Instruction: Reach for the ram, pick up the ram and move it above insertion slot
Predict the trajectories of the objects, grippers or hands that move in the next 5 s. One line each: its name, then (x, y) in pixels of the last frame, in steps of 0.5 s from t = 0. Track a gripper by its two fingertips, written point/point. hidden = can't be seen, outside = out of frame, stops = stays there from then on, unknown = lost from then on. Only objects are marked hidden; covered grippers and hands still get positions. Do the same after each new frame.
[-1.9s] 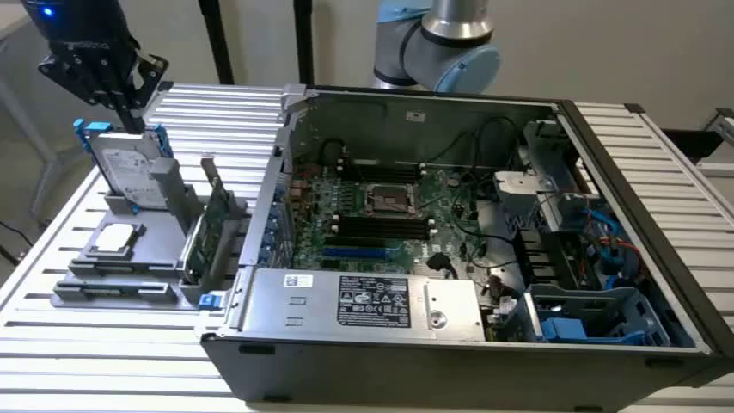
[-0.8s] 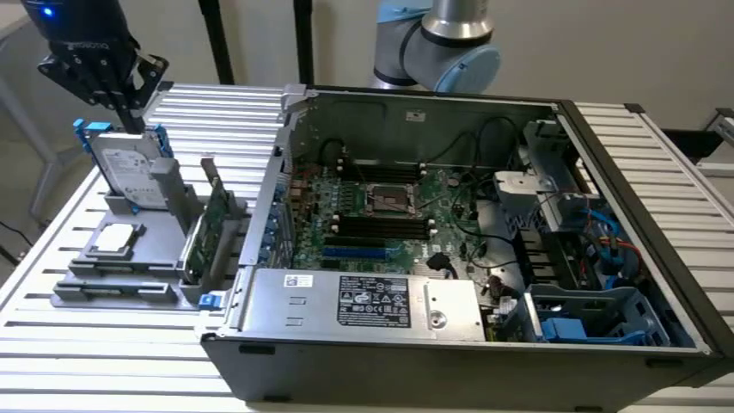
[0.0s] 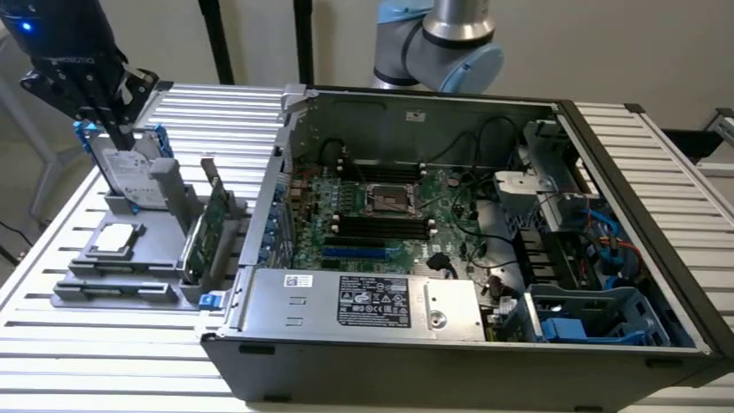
gripper: (132, 143)/(132, 143) (125, 157)/(125, 157) (118, 173)/(118, 173) (109, 188)/(108, 188) (93, 198)/(92, 198) (90, 199)/(89, 199) stops

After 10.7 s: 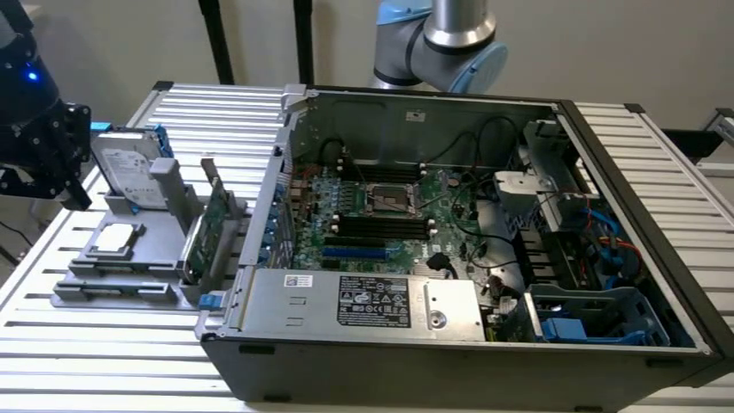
gripper: (83, 208)/(83, 208) (83, 209)/(83, 209) (83, 209)/(82, 210) (87, 204)/(80, 217) (93, 207)/(82, 226) (95, 213)/(85, 232) (97, 220)/(86, 239) (97, 227)/(87, 246) (98, 232)/(88, 252) (100, 238)/(90, 257) (102, 242)/(92, 261)

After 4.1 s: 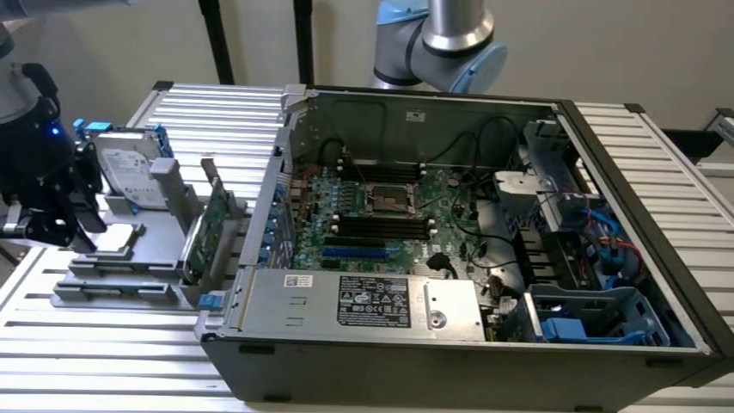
gripper: (99, 234)/(89, 253) (100, 239)/(90, 258) (103, 243)/(93, 262) (106, 248)/(97, 267) (109, 253)/(100, 271) (111, 258)/(103, 277) (113, 263)/(105, 282) (116, 269)/(107, 288) (118, 274)/(110, 293) (120, 279)/(112, 298) (121, 281)/(113, 300)

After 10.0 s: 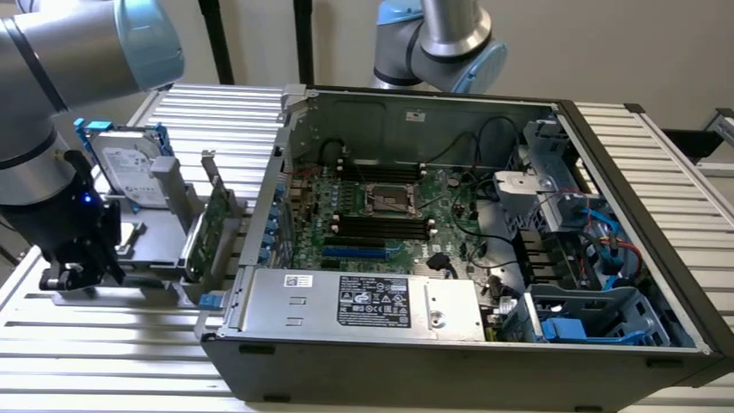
green RAM stick: (107, 281) (103, 276) (100, 268) (95, 258) (97, 247) (102, 235) (111, 221) (120, 207) (127, 193) (134, 179) (148, 173)
gripper: (116, 284)/(115, 286) (113, 280)/(112, 282) (107, 271)/(106, 274) (103, 261)/(102, 263) (103, 249)/(102, 252) (108, 237)/(107, 239) (122, 223)/(120, 226) (136, 209)/(134, 211) (147, 193)/(146, 195) (154, 178)/(153, 180) (167, 173)/(166, 175)

